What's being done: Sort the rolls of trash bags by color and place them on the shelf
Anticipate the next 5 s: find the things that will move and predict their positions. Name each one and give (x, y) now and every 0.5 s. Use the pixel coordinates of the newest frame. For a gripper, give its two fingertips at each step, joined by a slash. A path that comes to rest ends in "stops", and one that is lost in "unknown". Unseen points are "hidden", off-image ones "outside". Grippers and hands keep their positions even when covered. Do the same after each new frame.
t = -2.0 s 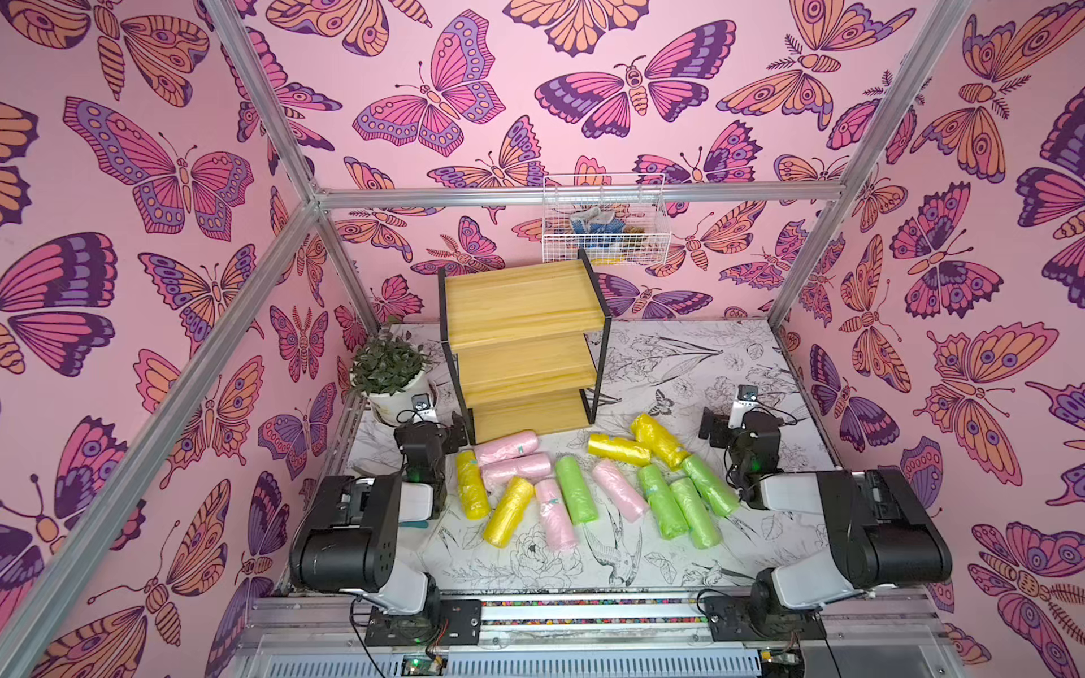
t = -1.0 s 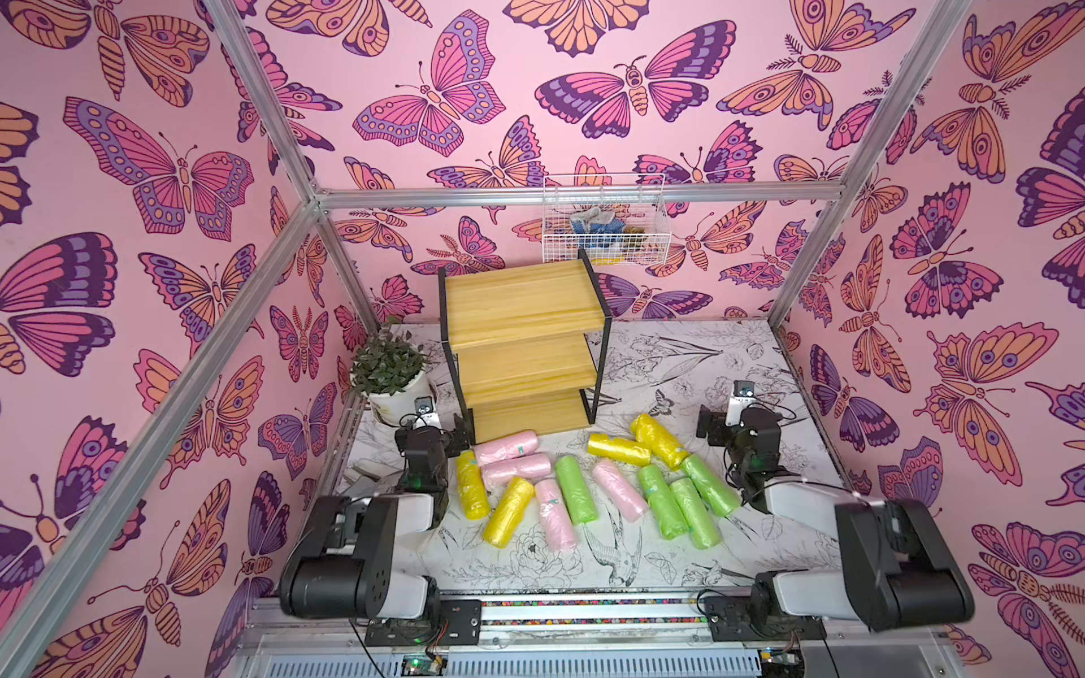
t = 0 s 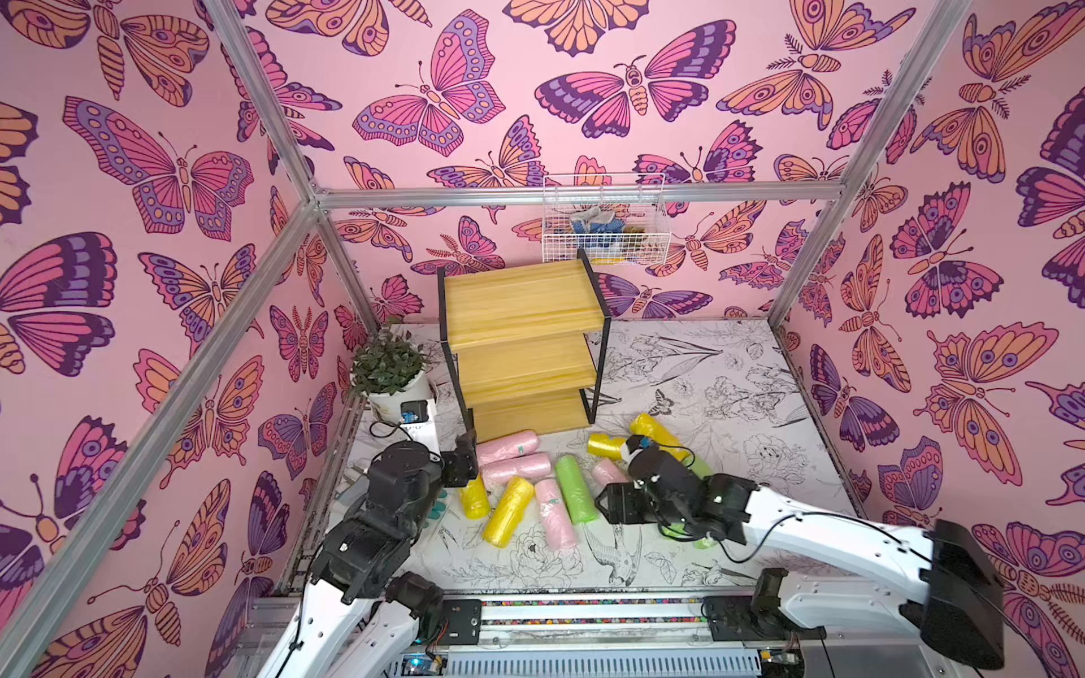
green trash bag roll: (576, 488) (576, 488) (576, 488) (576, 488) hidden (578, 466) (520, 427) (485, 398) (468, 305) (478, 298) (459, 312)
robot's left gripper: (435, 434)/(475, 432) (454, 460)/(499, 461) (457, 463)/(502, 464) (461, 464)/(506, 467) (463, 467)/(508, 471) (454, 468)/(499, 472) (431, 473)/(474, 480) (419, 477)/(462, 484) (422, 476)/(466, 483) stops
robot's right gripper: (596, 503)/(626, 502) (563, 499)/(594, 499) (561, 509)/(587, 507) (567, 505)/(588, 504) (572, 506)/(583, 505) (585, 499)/(595, 498) (507, 451)/(515, 450) (486, 424)/(494, 424) (469, 337)/(476, 337) (473, 321)/(480, 324) (464, 312)/(484, 322)

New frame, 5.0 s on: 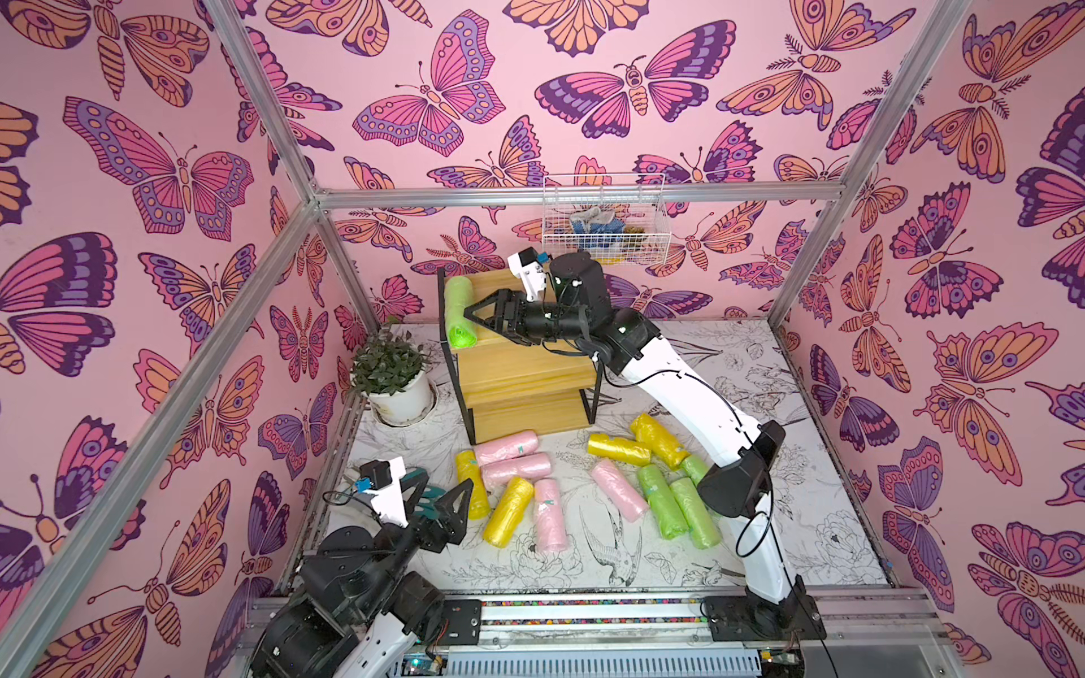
pink trash bag roll: (549, 515) (549, 515) (549, 515) (549, 515) (549, 515) (552, 513) (557, 510) (561, 490) stops
robot's left gripper: (428, 475)/(471, 481) (436, 474)/(482, 473) (463, 482)/(506, 476) (500, 499)/(542, 496) (521, 496)/(561, 494) (532, 503)/(569, 503) (553, 500)/(566, 498) (555, 475)/(569, 468) stops
robot's right gripper: (464, 312)/(484, 322) (517, 311)/(536, 316) (628, 448)/(651, 447) (645, 499)/(669, 502) (637, 512)/(661, 514) (630, 519)/(655, 520) (638, 520)/(661, 520) (609, 512)/(640, 503) (560, 532)/(594, 510) (557, 522)/(588, 504) (563, 514)/(576, 507)

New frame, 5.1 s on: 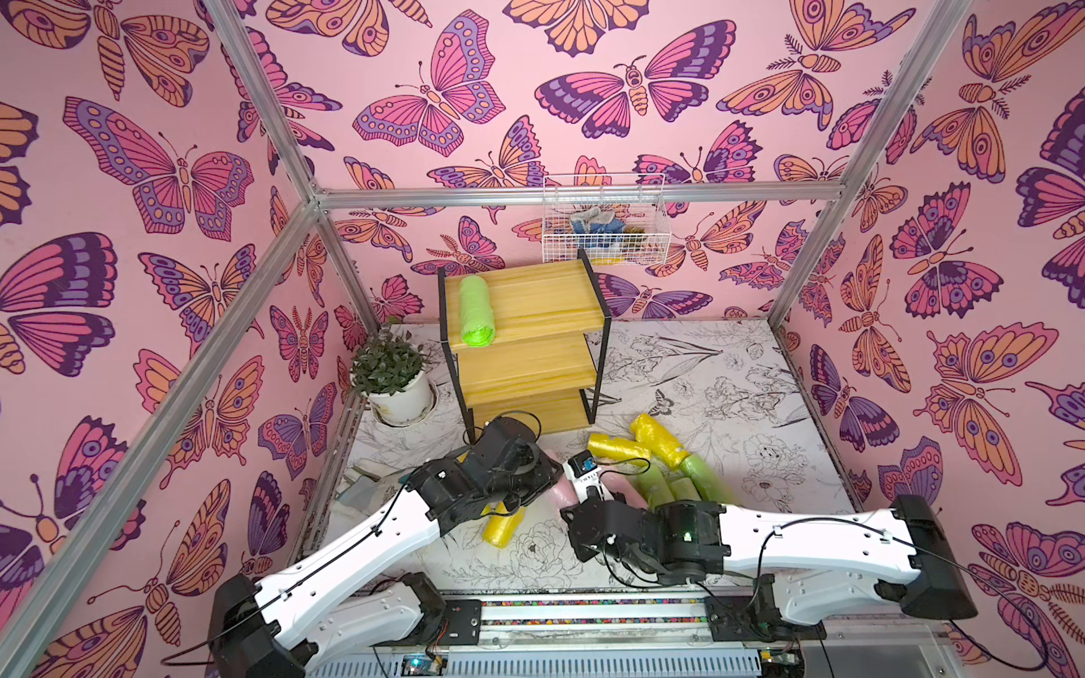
pink trash bag roll: (561, 485) (568, 473) (511, 419) (486, 379) (480, 362) (483, 367) stops
robot's left gripper: (550, 480)/(563, 471) (504, 482)/(534, 460) (412, 500)/(439, 490) (423, 495)/(461, 497) (414, 497)/(452, 503) (410, 498)/(449, 503) (402, 500)/(446, 501) (420, 493)/(472, 492) (487, 494)/(535, 480) (568, 484)/(613, 469) (591, 491)/(628, 474)
robot's right gripper: (566, 511)/(570, 509) (569, 494)/(578, 491) (499, 435)/(505, 436) (489, 395)/(494, 397) (479, 369)/(484, 373) (479, 379)/(488, 386) (485, 372)/(505, 388) (510, 417)/(535, 426) (641, 461)/(673, 463) (714, 479)/(751, 483) (724, 490)/(759, 493)

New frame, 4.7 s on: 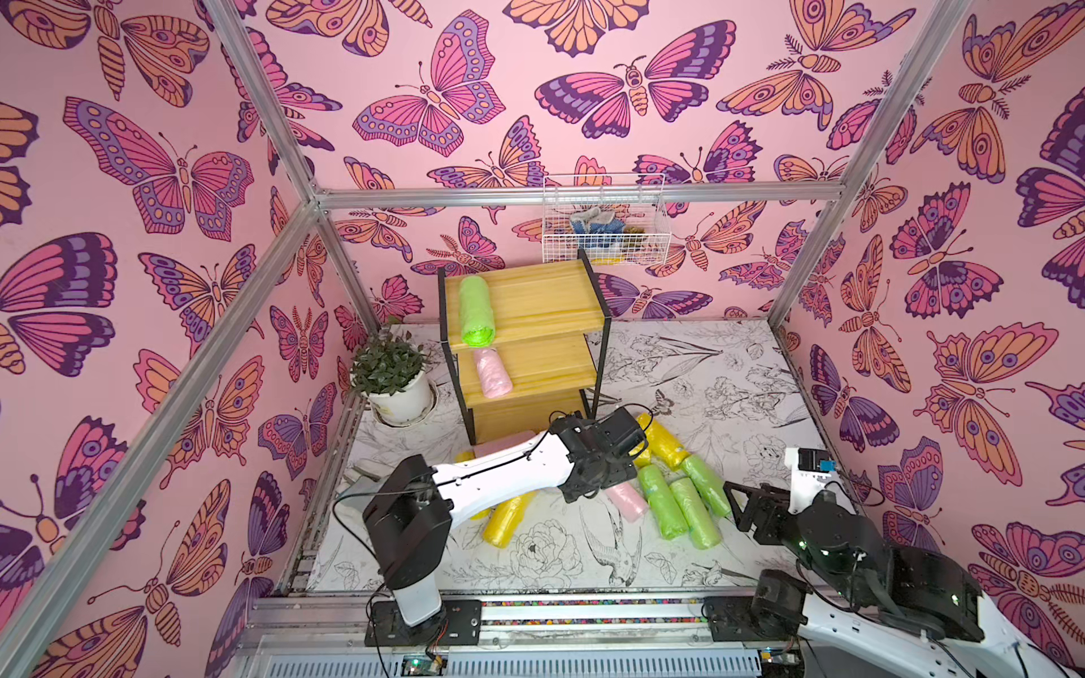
pink trash bag roll: (619, 490) (619, 490) (615, 486) (598, 501) (584, 503) (572, 498) (569, 495) (566, 492) (561, 475) (543, 432) (520, 390)
robot's left gripper: (581, 487)/(624, 471) (591, 495)/(624, 479) (595, 489)/(620, 476) (595, 493)/(606, 488) (587, 496)/(599, 492) (570, 484)/(579, 480) (568, 477)/(577, 473) (567, 476)/(576, 471) (545, 482)/(573, 468) (447, 491)/(468, 480) (427, 502)/(453, 490)
robot's right gripper: (723, 485)/(758, 489) (723, 490)/(759, 494) (720, 492)/(756, 495) (725, 489)/(765, 495) (651, 497)/(686, 498) (585, 496)/(606, 500) (571, 525)/(590, 524) (573, 518)/(584, 518) (569, 516)/(578, 516) (535, 449)/(544, 450) (516, 405)/(525, 408)

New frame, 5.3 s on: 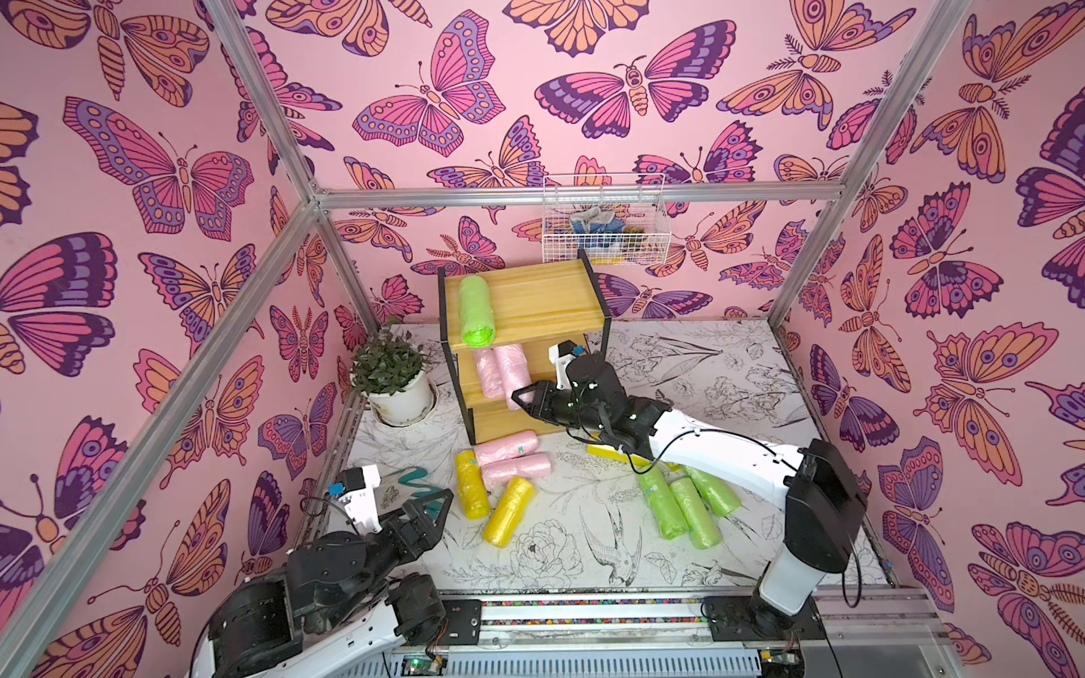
yellow trash bag roll: (509, 512) (509, 512) (509, 512) (509, 512) (509, 512) (509, 512) (509, 512) (512, 513) (519, 515) (526, 486) (519, 483)
robot's left gripper: (424, 505)/(452, 493) (426, 503)/(457, 492) (428, 504)/(460, 494) (457, 504)/(492, 498) (471, 504)/(512, 498) (494, 503)/(535, 501) (500, 495)/(536, 496) (502, 499)/(530, 498) (518, 504)/(528, 502) (522, 464)/(531, 459) (510, 458)/(517, 451)
robot's right gripper: (513, 396)/(522, 399) (512, 382)/(522, 386) (514, 377)/(524, 381) (513, 382)/(536, 388) (533, 423)/(556, 427) (590, 455)/(614, 454) (609, 498)/(634, 495) (610, 498)/(635, 495) (633, 495)/(661, 495) (621, 469)/(653, 466) (518, 521)/(556, 501)

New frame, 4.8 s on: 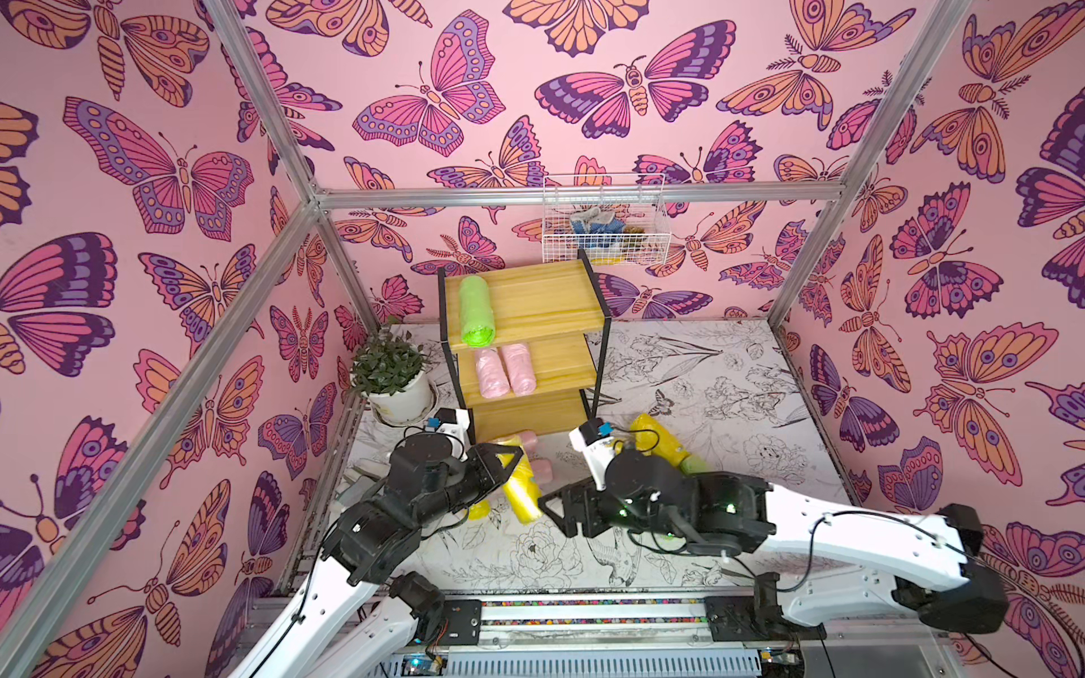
yellow trash bag roll: (519, 483) (519, 483) (519, 483) (524, 483) (534, 468) (517, 436) (498, 416) (495, 408) (495, 408) (487, 410) (483, 415)
robot's left gripper: (513, 458)/(521, 452) (511, 463)/(518, 454) (511, 465)/(516, 456) (510, 470)/(518, 456) (484, 497)/(507, 466) (452, 496)/(479, 470) (434, 495)/(465, 473) (432, 494)/(464, 473) (432, 492)/(466, 471) (438, 492)/(474, 470) (452, 495)/(490, 474)
robot's right gripper: (539, 503)/(571, 490) (514, 520)/(552, 500) (510, 519)/(543, 501) (518, 509)/(532, 502) (541, 489)/(554, 487) (510, 448)/(519, 452) (492, 423)/(497, 430) (491, 406)/(496, 414) (491, 410)/(496, 418) (486, 406)/(496, 423) (505, 422)/(516, 440)

